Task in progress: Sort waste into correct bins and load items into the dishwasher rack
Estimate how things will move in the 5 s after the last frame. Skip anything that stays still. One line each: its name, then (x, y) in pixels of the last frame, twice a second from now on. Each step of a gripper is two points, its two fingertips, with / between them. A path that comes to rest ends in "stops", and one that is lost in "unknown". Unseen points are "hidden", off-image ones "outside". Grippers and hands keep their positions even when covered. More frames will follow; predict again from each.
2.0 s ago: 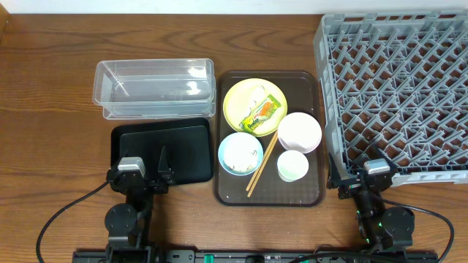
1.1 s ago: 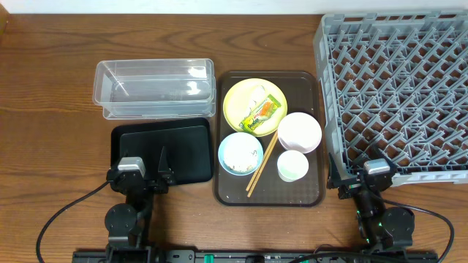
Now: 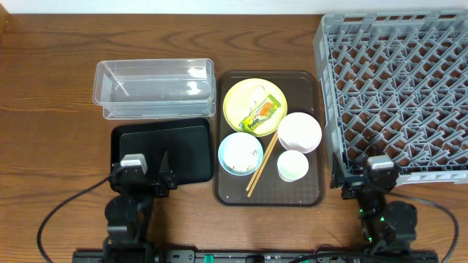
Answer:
green and orange snack wrapper: (261, 113) (261, 113) (261, 113) (261, 113) (255, 108) (226, 82) (197, 56) (195, 82) hidden (186, 88) (186, 88)
crumpled white tissue: (254, 99) (254, 99) (254, 99) (254, 99) (254, 99) hidden hidden (177, 94) (160, 93) stops
robot's left gripper: (132, 154)/(167, 153) (135, 128)/(171, 127) (156, 108)/(188, 108) (225, 75)/(253, 94) (239, 102)/(257, 116) (249, 113)/(250, 113) (188, 65)/(189, 65) (167, 74)/(185, 68) (207, 108)/(227, 109) (253, 142)/(271, 150) (258, 157)/(266, 161)
robot's right gripper: (335, 154)/(375, 149) (343, 137)/(384, 134) (340, 133)/(380, 130) stops

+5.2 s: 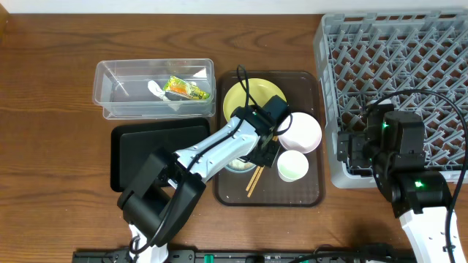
light blue bowl: (240, 151) (238, 150) (209, 138) (192, 143) (181, 142) (181, 142) (181, 142) (180, 137) (179, 129) (211, 137) (236, 150)
leftover rice: (240, 153) (238, 151) (206, 142) (180, 154) (166, 163) (167, 164) (168, 164) (169, 164) (170, 164) (170, 164) (167, 161)
robot's left gripper: (261, 159)/(263, 160) (259, 158)/(259, 158) (230, 132)/(231, 132) (193, 136)/(193, 136) (172, 129)/(172, 129) (170, 127)/(169, 126) (169, 125)/(168, 124) (164, 114)/(164, 113) (166, 114)/(166, 113) (223, 134)/(224, 134) (257, 157)/(258, 157)

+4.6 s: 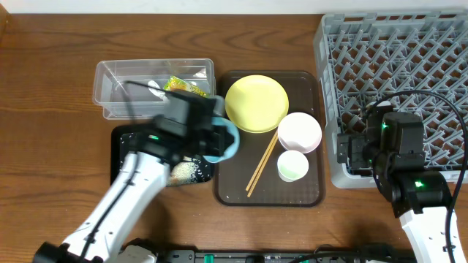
light blue bowl: (219, 140) (240, 153) stops
white cup: (292, 166) (292, 166) (292, 166) (287, 158) (281, 141) (275, 101) (277, 106) (280, 112) (316, 103) (353, 104) (375, 126)
robot's left gripper: (235, 139)/(236, 139) (257, 157)/(261, 158) (264, 137)/(279, 145) (279, 164)/(284, 166) (259, 124)/(260, 124) (264, 108)/(264, 107) (267, 117)/(267, 117) (265, 118)/(269, 115) (233, 132)/(253, 127) (179, 122)/(209, 120) (174, 123)/(205, 120)
robot's right gripper: (340, 136)/(380, 134) (340, 136)/(380, 134) (340, 137)/(380, 134) (340, 137)/(380, 135) (336, 128)/(375, 126) (284, 141)/(299, 120) (283, 130)/(289, 105) (284, 128)/(288, 112) (299, 121)/(311, 112) (373, 115)/(395, 117) (395, 132)/(417, 139)

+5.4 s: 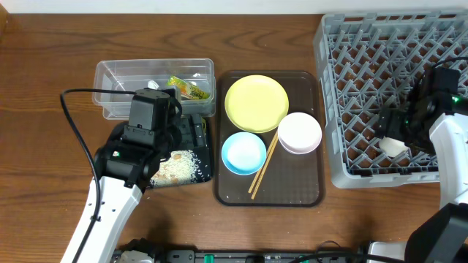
white cup: (393, 144) (396, 140) (399, 136) stops
pale pink bowl: (300, 133) (300, 133) (300, 133) (302, 120) (305, 104) (316, 68) (366, 13) (385, 9) hidden hidden hidden
robot's left gripper: (174, 125)/(205, 122) (173, 127)/(205, 125) (174, 129)/(205, 126) (175, 129)/(206, 127) (175, 130)/(206, 127) (175, 130)/(206, 127) (175, 130)/(206, 127) (175, 130)/(206, 128) (175, 131)/(205, 129) (175, 132)/(205, 129) (166, 136)/(198, 133)
robot's right gripper: (380, 131)/(417, 144) (360, 98)/(387, 102) (303, 113)/(326, 108) (307, 132)/(318, 129) (317, 139)/(317, 139) (344, 64)/(344, 64) (407, 8)/(407, 8) (402, 17)/(402, 17) (381, 28)/(381, 28) (369, 43)/(369, 43) (339, 71)/(354, 69)

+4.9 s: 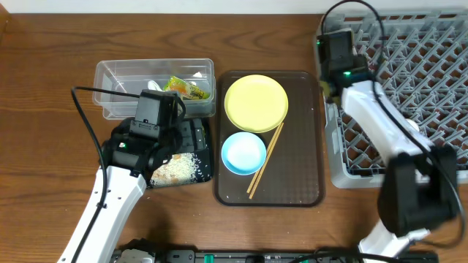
light blue bowl: (244, 153) (244, 153) (258, 126) (282, 81) (379, 7) (417, 13) (409, 33) (396, 43) (378, 51) stops
robot's left gripper: (172, 133)/(203, 130) (130, 153)/(163, 137) stops
robot's right gripper: (347, 68)/(360, 65) (282, 110)/(297, 107) (262, 148)/(263, 148) (308, 74)/(308, 74) (418, 1)/(418, 1) (431, 15)/(431, 15) (423, 33)/(423, 33) (405, 59)/(405, 59) (355, 69)/(375, 70) (274, 142)/(287, 141) (270, 161)/(280, 161)

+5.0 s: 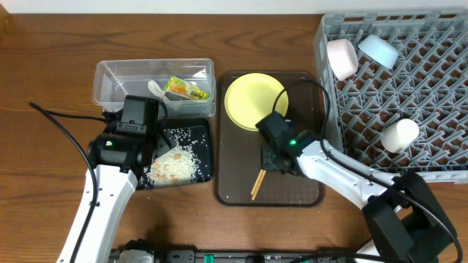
wooden chopstick: (269, 161) (269, 161) (267, 161) (268, 163) (271, 164) (287, 164) (306, 151) (326, 135) (341, 121) (340, 113) (340, 112)
wooden chopstick: (268, 157) (268, 157) (262, 155) (261, 155) (262, 155) (246, 151) (243, 150) (243, 150) (243, 150) (243, 150) (249, 153)
robot's right gripper: (270, 161)/(280, 161) (269, 158)/(278, 158) (270, 162)/(280, 163) (269, 158)/(279, 159) (265, 159)/(276, 160) (283, 160)/(283, 160) (326, 120)/(326, 120) (346, 109)/(346, 109) (329, 94)/(344, 94) (253, 130)/(267, 130) (241, 151)/(251, 150)

